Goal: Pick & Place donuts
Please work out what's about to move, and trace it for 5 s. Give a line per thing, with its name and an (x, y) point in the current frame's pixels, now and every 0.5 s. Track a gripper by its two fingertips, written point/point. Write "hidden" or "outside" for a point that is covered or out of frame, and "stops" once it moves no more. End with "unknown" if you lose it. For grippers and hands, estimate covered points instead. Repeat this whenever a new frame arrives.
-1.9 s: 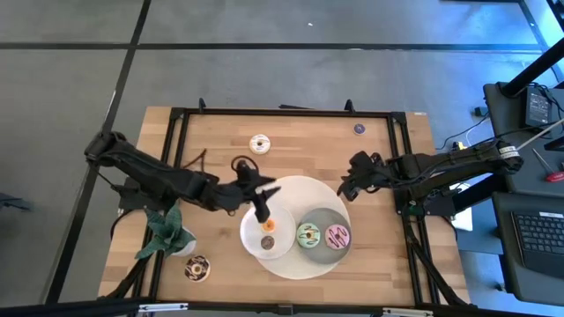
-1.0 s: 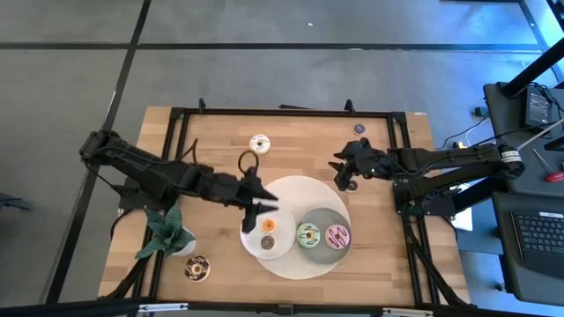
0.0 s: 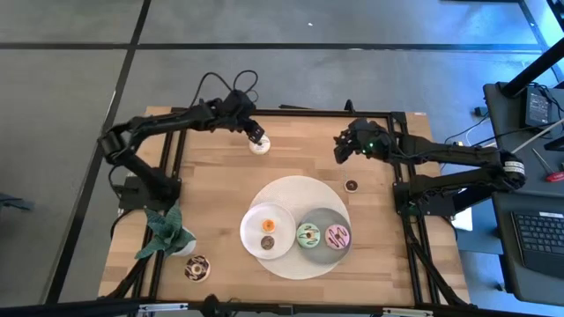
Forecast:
white iced donut: (260, 144) (260, 144) (260, 144) (271, 136) (282, 129) (297, 120) (307, 114) (307, 114) (310, 123) (321, 160) (331, 206)
robot's left gripper: (255, 123)/(260, 128) (256, 132)/(264, 137) (249, 138)/(257, 142) (251, 139)/(259, 143) (261, 140)/(264, 141) (301, 111)/(302, 112) (303, 111)/(304, 113) (303, 111)/(305, 113) (298, 114)/(303, 121) (284, 129)/(289, 137) (284, 149)/(289, 157)
robot's right gripper: (334, 138)/(341, 133) (336, 134)/(342, 130) (336, 134)/(343, 130) (336, 134)/(343, 130) (336, 134)/(342, 130) (318, 132)/(324, 125) (308, 127)/(315, 120) (310, 123)/(313, 121) (313, 126)/(314, 124) (329, 178)/(329, 176) (342, 210)/(342, 209)

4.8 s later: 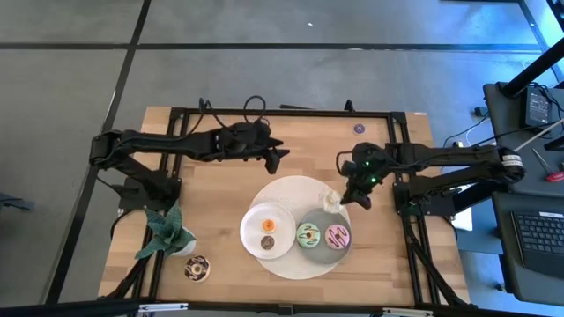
white iced donut: (331, 202) (330, 213) (327, 220) (324, 222) stops
robot's right gripper: (341, 204)/(341, 203) (335, 218)/(335, 217) (336, 219)/(336, 218) (332, 226)/(332, 225) (331, 227)/(331, 226) (331, 229)/(332, 225) (334, 230)/(336, 228) (335, 231)/(337, 228) (335, 218)/(336, 216) (352, 181)/(358, 179) (352, 182)/(358, 179)

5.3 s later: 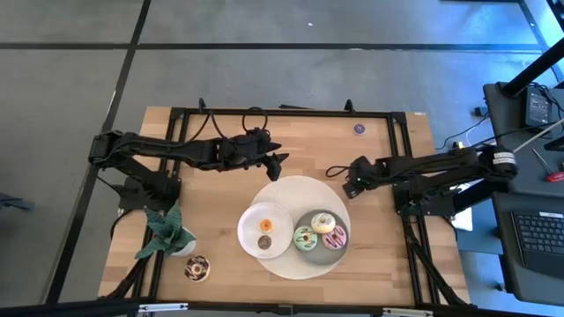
small dark chocolate donut: hidden (350, 187) (328, 173) (311, 157) (302, 133) (298, 126) (296, 125) (295, 126) (294, 138) (283, 201) (281, 234)
robot's left gripper: (281, 146)/(288, 154) (281, 146)/(288, 154) (283, 156)/(287, 166) (292, 151)/(294, 162) (291, 138)/(295, 144) (293, 133)/(297, 137) (290, 127)/(293, 131) (293, 131)/(293, 131) (289, 133)/(289, 133) (275, 206)/(275, 206) (277, 236)/(277, 236)
robot's right gripper: (352, 185)/(358, 181) (352, 183)/(353, 182) (326, 168)/(327, 167) (313, 156)/(313, 155) (303, 131)/(304, 129) (300, 123)/(301, 122) (297, 125)/(298, 123) (297, 126)/(298, 125) (305, 131)/(310, 123) (317, 137)/(323, 128) (316, 148)/(321, 139)

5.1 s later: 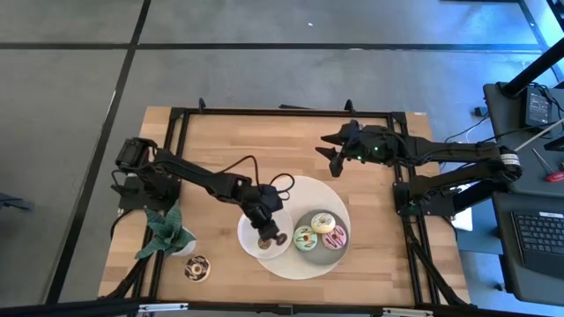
robot's left gripper: (276, 238)/(276, 238) (273, 237)/(273, 237) (276, 232)/(276, 233) (274, 235)/(275, 235) (274, 235)/(275, 236) (273, 233)/(277, 236) (270, 225)/(274, 227) (271, 200)/(275, 203) (277, 178)/(280, 182) (276, 160)/(279, 162) (275, 155)/(277, 158)
robot's right gripper: (316, 148)/(321, 139) (317, 149)/(322, 140) (317, 149)/(322, 140) (318, 150)/(323, 141) (318, 150)/(323, 141) (318, 150)/(323, 141) (318, 151)/(324, 141) (326, 145)/(333, 136) (350, 119)/(360, 115) (356, 123)/(365, 121) (356, 128)/(364, 125)

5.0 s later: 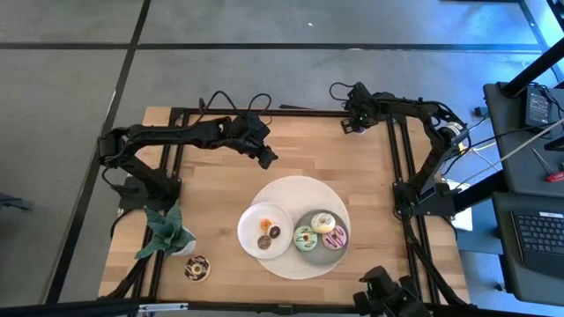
small purple donut: (360, 129) (360, 129) (356, 131) (344, 137) (316, 154) (302, 163) (299, 165) stops
robot's left gripper: (275, 155)/(277, 158) (275, 155)/(277, 158) (275, 155)/(278, 158) (275, 156)/(278, 159) (288, 165)/(290, 169) (292, 167)/(294, 170) (292, 167)/(294, 171) (290, 164)/(296, 170) (290, 163)/(296, 171) (290, 162)/(295, 167) (291, 163)/(293, 165)
robot's right gripper: (356, 128)/(364, 125) (361, 128)/(363, 128) (362, 129)/(362, 129) (346, 130)/(346, 130) (318, 150)/(318, 150) (304, 161)/(304, 161) (301, 162)/(301, 162) stops

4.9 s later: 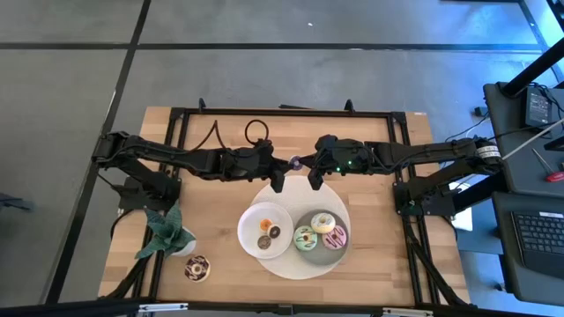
small purple donut: (296, 163) (296, 163) (293, 166) (260, 215) (260, 236) (261, 234) (265, 236) (261, 235) (261, 234) stops
robot's left gripper: (291, 163)/(293, 165) (292, 164)/(292, 164) (289, 167)/(289, 167) (257, 213)/(257, 214) (255, 234)/(255, 235) (256, 233)/(256, 233) (264, 236)/(264, 237) (254, 235)/(255, 235) (255, 233)/(256, 234) stops
robot's right gripper: (300, 161)/(300, 161) (299, 164)/(300, 162) (314, 154)/(320, 144) (326, 152)/(332, 142) (321, 155)/(328, 144) stops

